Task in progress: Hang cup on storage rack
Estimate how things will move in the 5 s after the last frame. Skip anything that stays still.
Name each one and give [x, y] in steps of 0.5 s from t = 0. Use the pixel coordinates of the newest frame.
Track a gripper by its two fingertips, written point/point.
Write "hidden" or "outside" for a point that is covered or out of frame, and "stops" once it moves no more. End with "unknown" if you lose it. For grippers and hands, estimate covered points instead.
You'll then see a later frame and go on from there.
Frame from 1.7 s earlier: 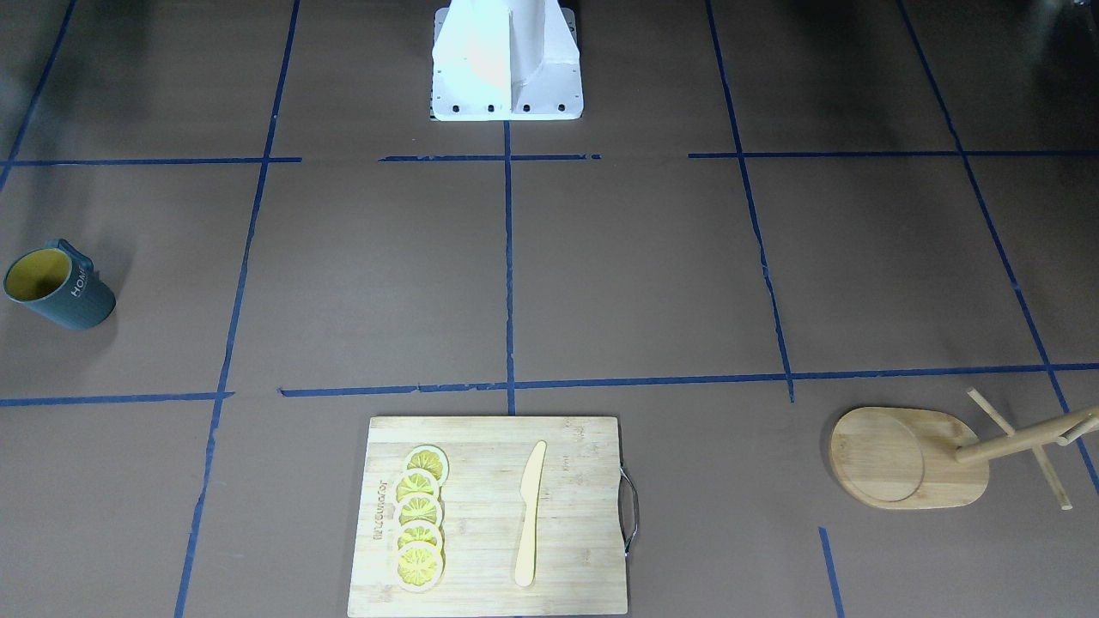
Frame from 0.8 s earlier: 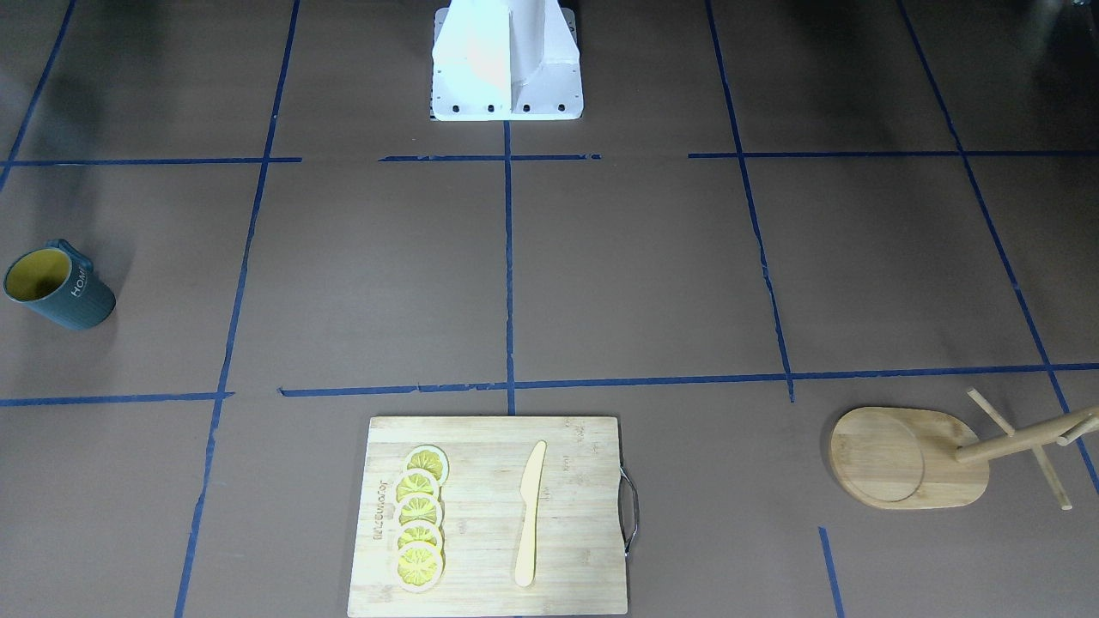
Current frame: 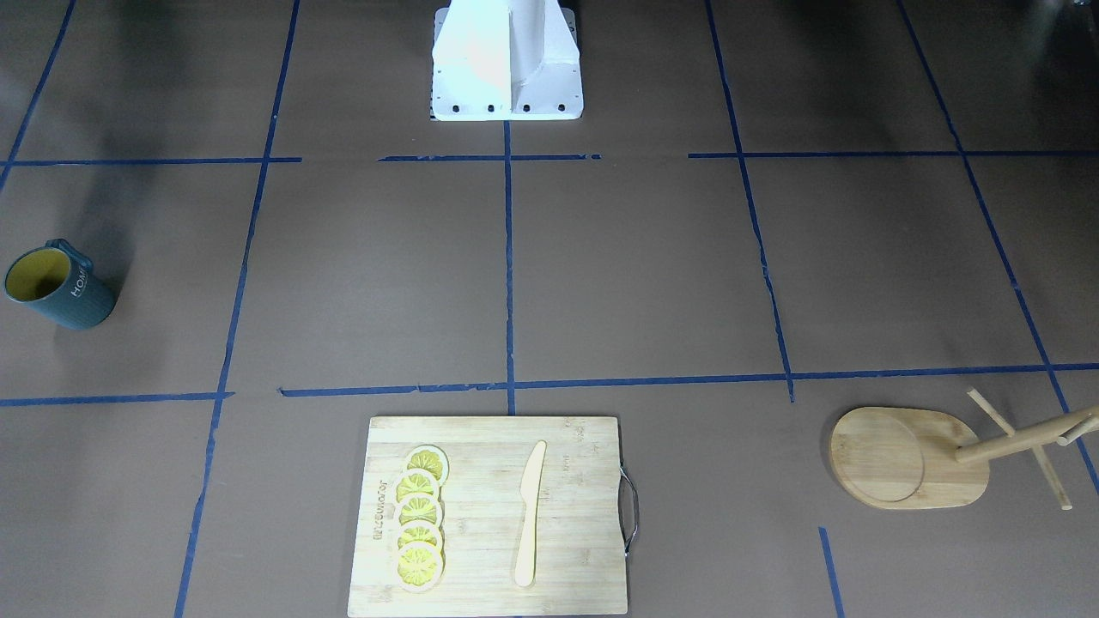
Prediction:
blue mug with yellow interior: [60, 285] [60, 285] [60, 285] [60, 285] [60, 285] [76, 281] [99, 279] [180, 275] [311, 269] [400, 265] [457, 264]
robot's right gripper: outside [15, 274]/outside [35, 271]/outside [49, 272]/outside [55, 278]/[7, 312] [44, 293]/[40, 296] [58, 285]/[55, 286] [131, 270]/[127, 270] [273, 261]/[270, 261] [397, 242]/[394, 241] [467, 238]/[465, 237]

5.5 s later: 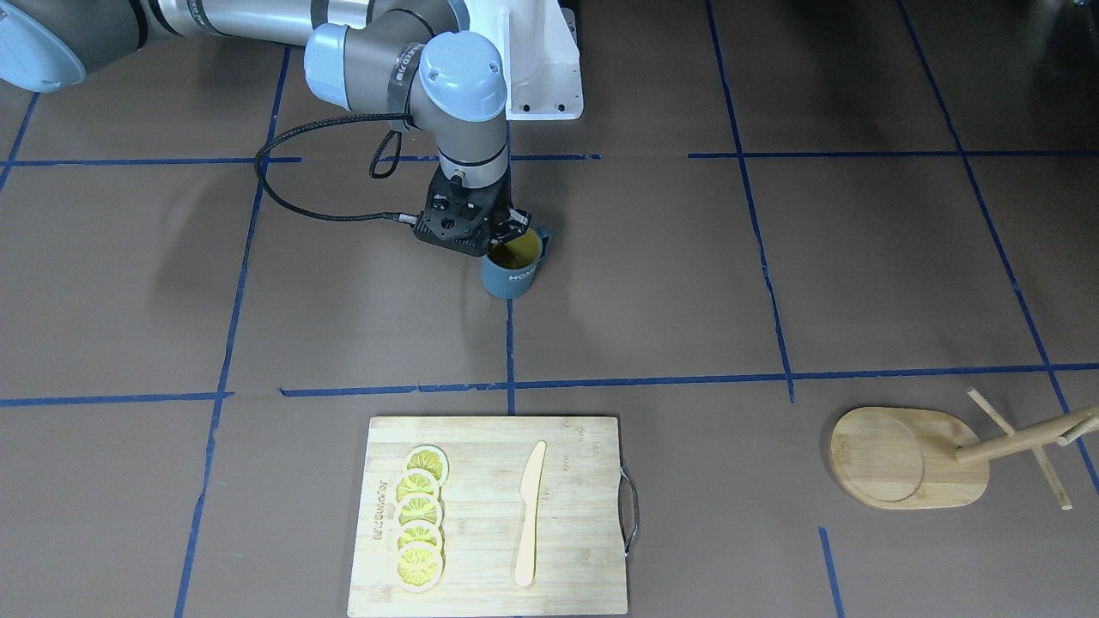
robot's left gripper: outside outside outside outside outside outside outside outside [1027, 206]/[974, 163] [904, 235]/[856, 184] [779, 252]/[736, 207]
robot's right gripper: [487, 239]/[482, 237] [501, 241]/[469, 233] [484, 233]/[419, 223] [340, 253]/[267, 254] [142, 273]/[58, 286] outside outside outside stops

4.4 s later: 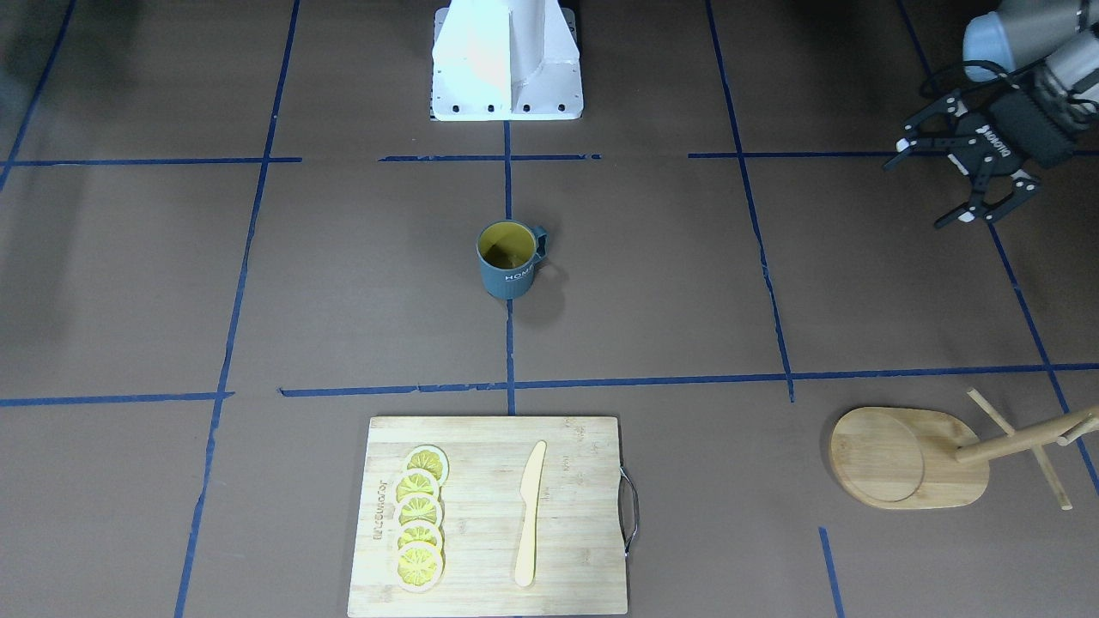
blue mug with yellow interior: [510, 259] [510, 259] [510, 259] [510, 259] [510, 259] [506, 260] [502, 260] [497, 258] [492, 244] [546, 259] [649, 294]
robot's left gripper: [929, 224]/[882, 172] [817, 251]/[774, 204] [677, 247]/[638, 207] [593, 245]/[556, 207] [556, 252]/[520, 215] [544, 256]/[513, 223] [529, 251]/[518, 240] [524, 249]/[516, 241] [516, 238]/[505, 229] [505, 199]/[496, 189] [577, 215]/[579, 207]

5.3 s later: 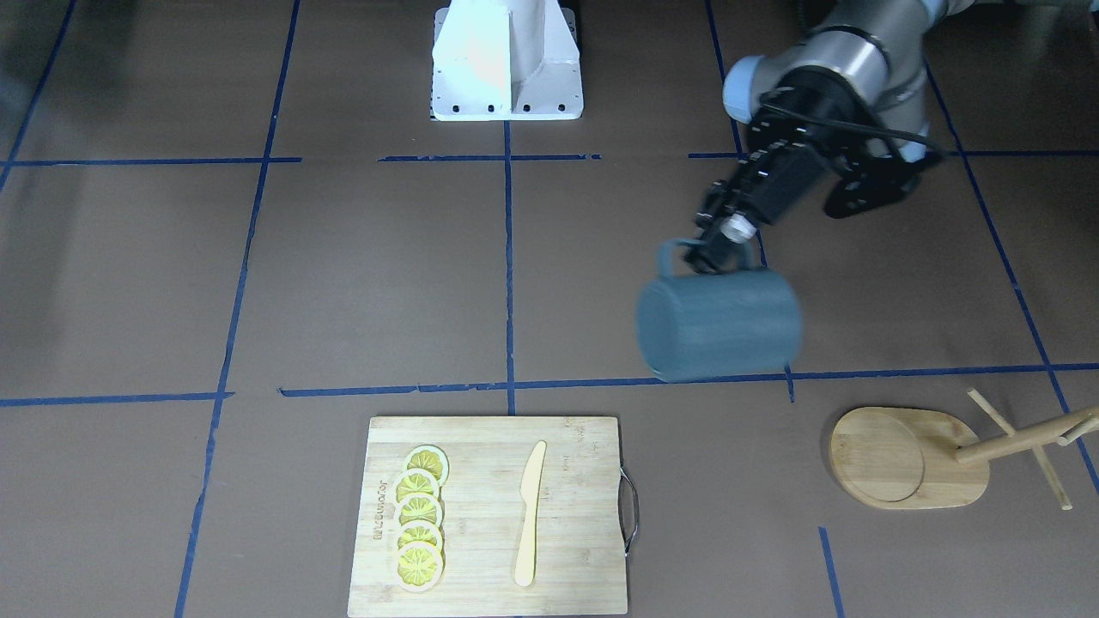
blue mug with yellow interior: [720, 319] [820, 364] [921, 409] [1022, 454] [1039, 457] [1046, 454] [1052, 451] [1052, 448] [1051, 445] stops
robot's left gripper: [694, 267]/[706, 264] [880, 366]/[905, 368] [962, 398]/[989, 401] [1007, 404]/[1033, 407] [1027, 403]/[1053, 406] [1035, 406]/[1060, 409] [1038, 405]/[1062, 408] [1040, 402]/[1064, 405] [1036, 402]/[1059, 405] [1031, 402]/[1062, 406] [1010, 374]/outside

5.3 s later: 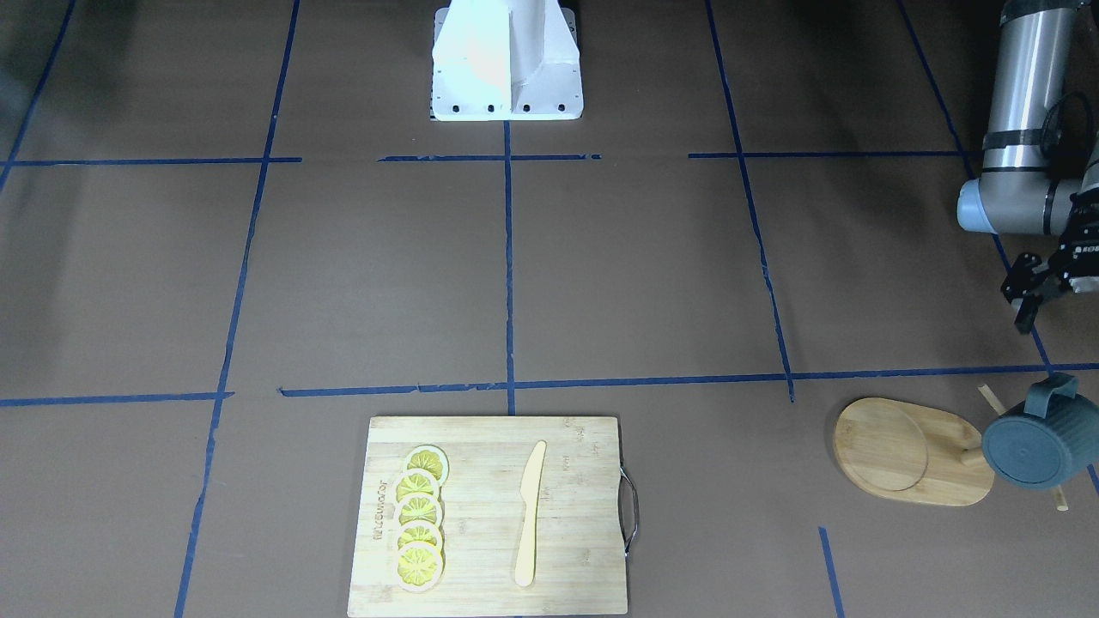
robot's left gripper: [1022, 330]/outside [1041, 233]/outside [999, 231]/[1039, 193] [1025, 264]/[1003, 228] [1088, 300]/[1029, 269] outside outside outside outside outside outside

